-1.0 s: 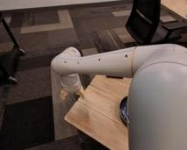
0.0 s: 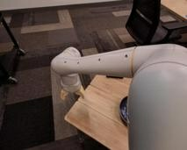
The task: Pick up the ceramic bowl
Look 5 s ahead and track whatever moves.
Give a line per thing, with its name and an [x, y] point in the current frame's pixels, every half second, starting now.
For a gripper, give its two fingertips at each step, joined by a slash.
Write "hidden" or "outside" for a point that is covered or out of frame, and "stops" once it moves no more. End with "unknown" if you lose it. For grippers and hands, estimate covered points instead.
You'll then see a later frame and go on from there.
robot's right gripper: [66, 99]/[84, 97] [66, 99]/[84, 97] [66, 99]/[84, 97] [66, 99]/[84, 97] [66, 99]/[84, 97] [70, 97]/[88, 94] [84, 102]/[101, 95] [89, 103]/[106, 95] [94, 104]/[111, 96] [106, 112]/[122, 103] [111, 116]/[127, 107]

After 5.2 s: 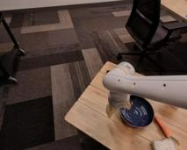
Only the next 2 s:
dark blue ceramic bowl: [137, 111] [137, 111] [137, 111] [137, 111] [140, 108]
robot's right gripper: [111, 116]/[127, 107] [116, 115]/[131, 106] [119, 117]/[134, 110] [116, 114]/[129, 109] [124, 108]/[125, 108]

